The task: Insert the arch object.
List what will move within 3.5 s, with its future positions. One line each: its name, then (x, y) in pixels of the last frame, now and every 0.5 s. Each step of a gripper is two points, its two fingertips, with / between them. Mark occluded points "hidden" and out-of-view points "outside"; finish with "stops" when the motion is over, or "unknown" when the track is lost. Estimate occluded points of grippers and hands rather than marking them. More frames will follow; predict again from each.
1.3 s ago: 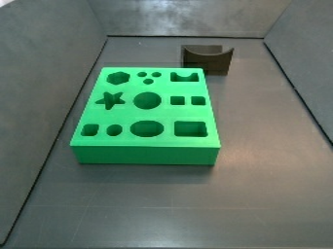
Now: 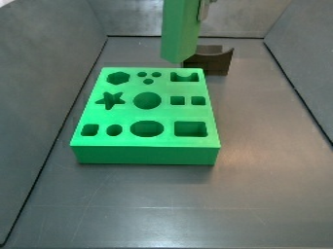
green arch peg: (181, 23) (180, 28) (179, 33) (180, 40) (184, 47) (188, 54) (189, 61) (190, 74)
robot gripper: (202, 20)/(190, 17) (198, 28)/(190, 23) (195, 36)/(190, 30) (193, 44)/(191, 37) (196, 51)/(195, 44) (200, 57)/(198, 50) (201, 65)/(199, 58) (201, 78)/(200, 70)

